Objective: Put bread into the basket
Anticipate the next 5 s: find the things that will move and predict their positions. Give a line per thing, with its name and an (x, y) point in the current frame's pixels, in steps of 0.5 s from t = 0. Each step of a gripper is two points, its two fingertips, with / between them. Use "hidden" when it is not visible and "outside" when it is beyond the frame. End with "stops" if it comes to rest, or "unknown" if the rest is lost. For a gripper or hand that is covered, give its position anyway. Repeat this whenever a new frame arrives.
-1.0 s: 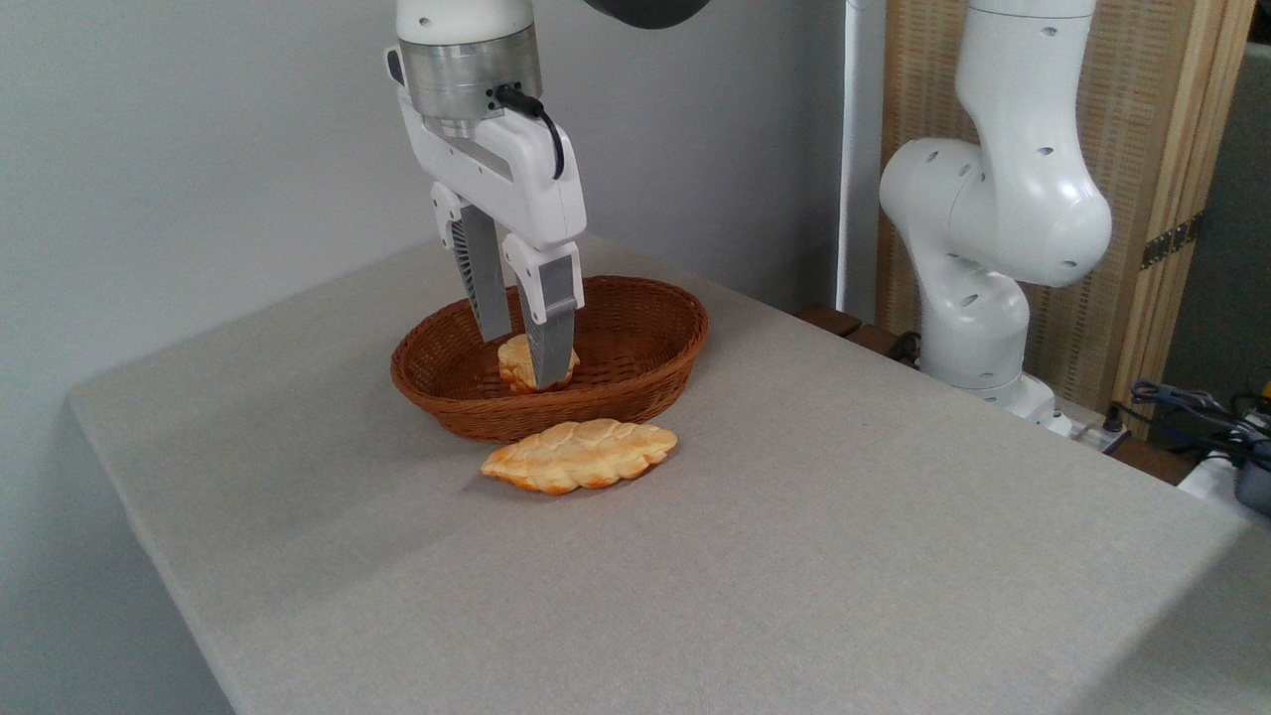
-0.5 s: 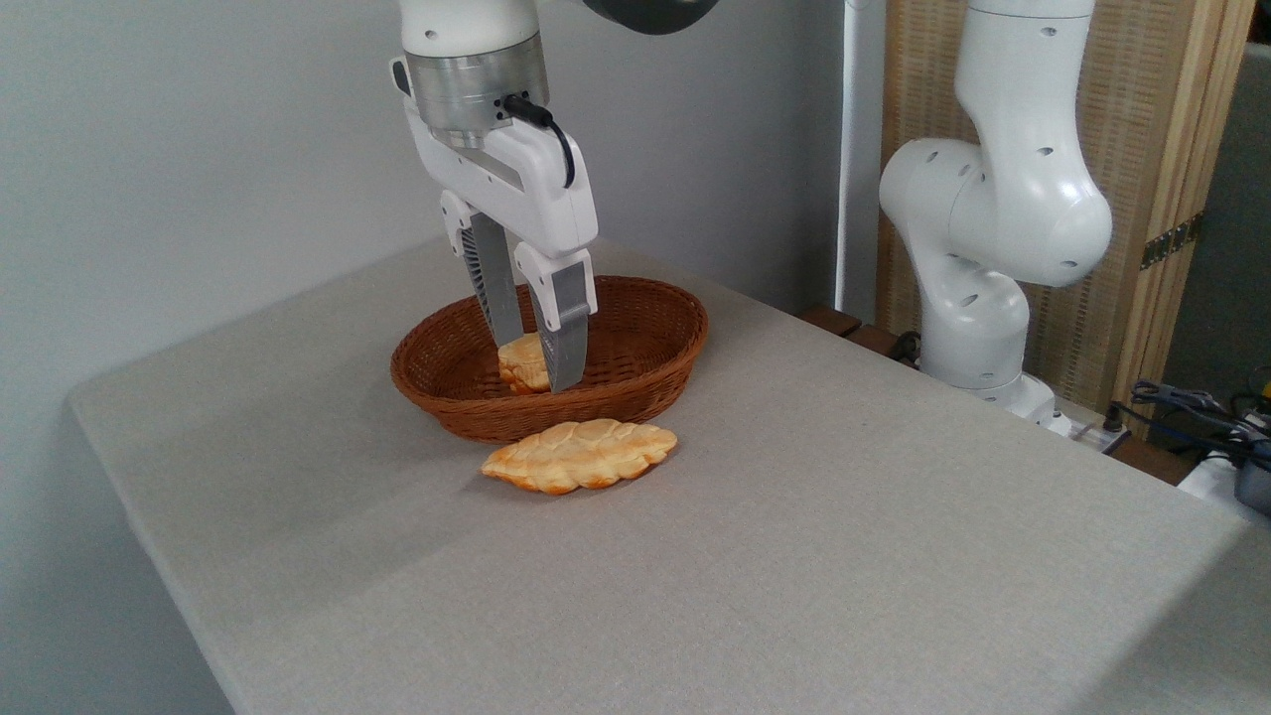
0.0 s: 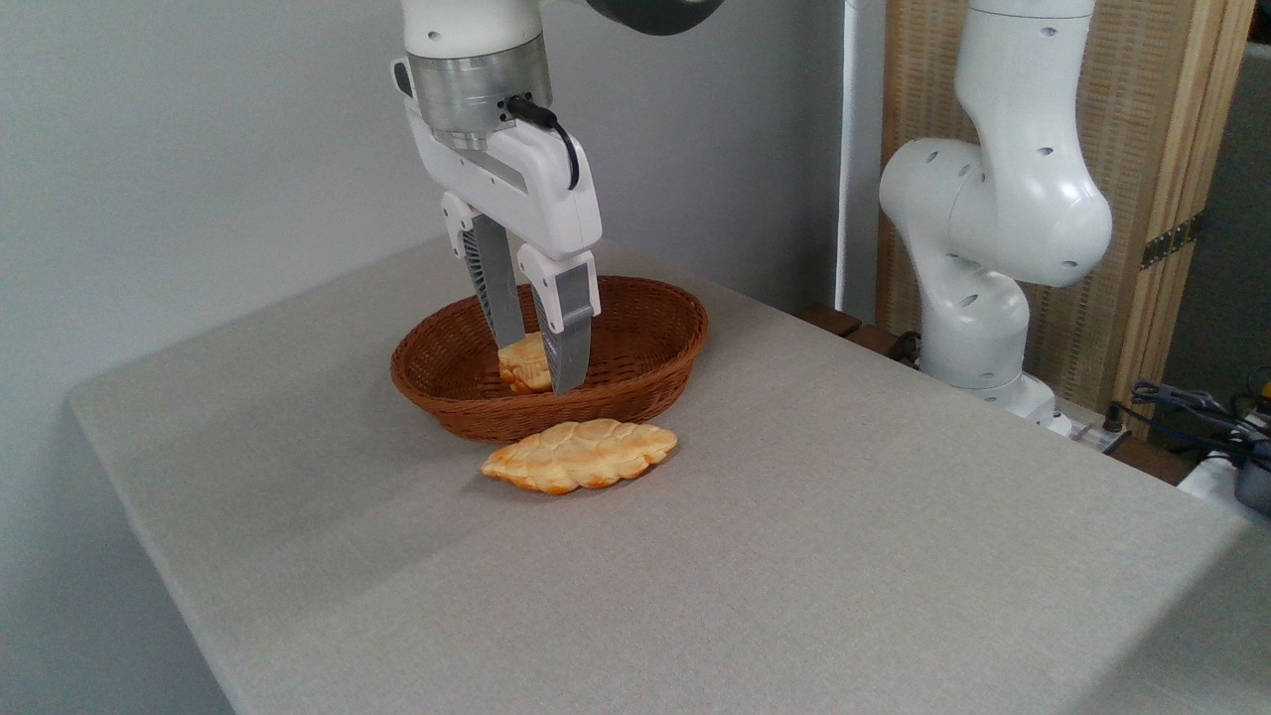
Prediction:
long leaf-shaped bread: (580, 455) (580, 455) (580, 455) (580, 455) (581, 455) (583, 456) (585, 457) (586, 456) (583, 433) (577, 378) (571, 323)
robot gripper: (510, 344)/(568, 389) (514, 348)/(572, 393) (519, 399)/(577, 449) (489, 436)/(541, 493) (486, 450)/(532, 501) (492, 460)/(531, 502) (499, 469)/(530, 502) (502, 472)/(527, 499) (501, 446)/(522, 468) (498, 380)/(516, 398) (495, 313)/(510, 328)

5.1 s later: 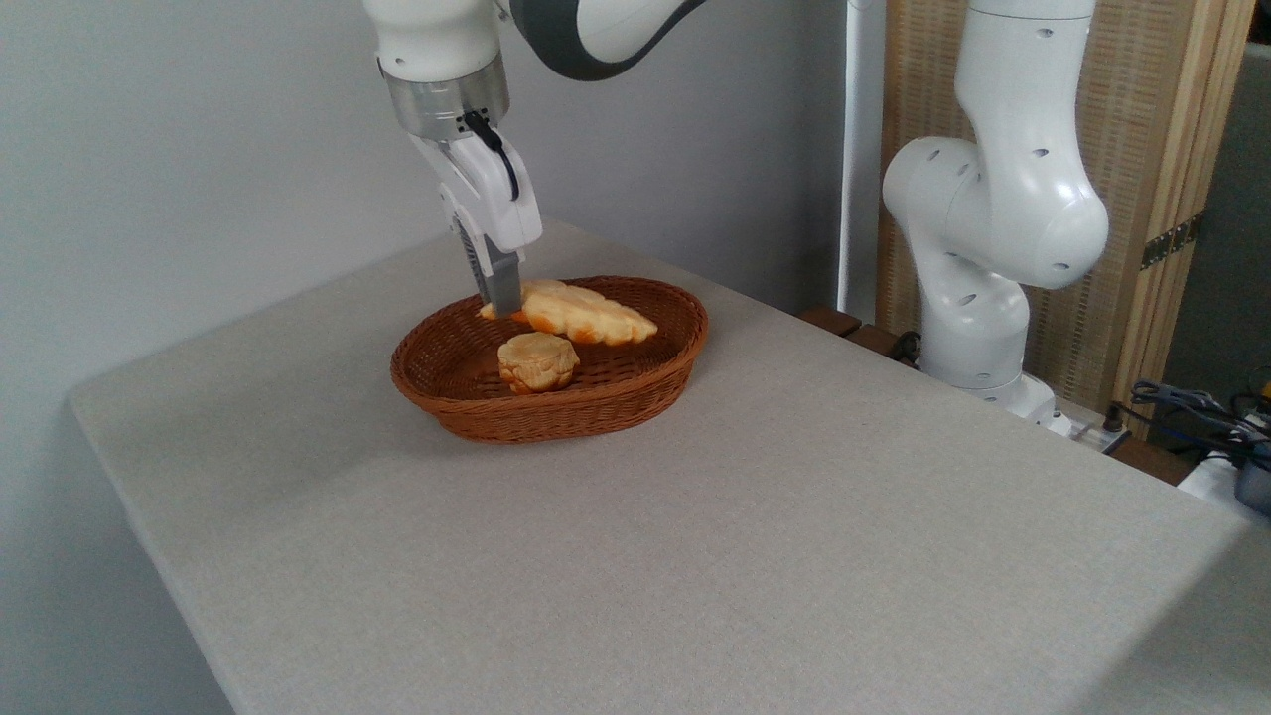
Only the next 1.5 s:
long leaf-shaped bread: (570, 312) (596, 316) (590, 373) (590, 373)
robot gripper: (495, 300)/(508, 314) (522, 306)/(540, 320) (510, 298)/(550, 328) (481, 310)/(528, 350)

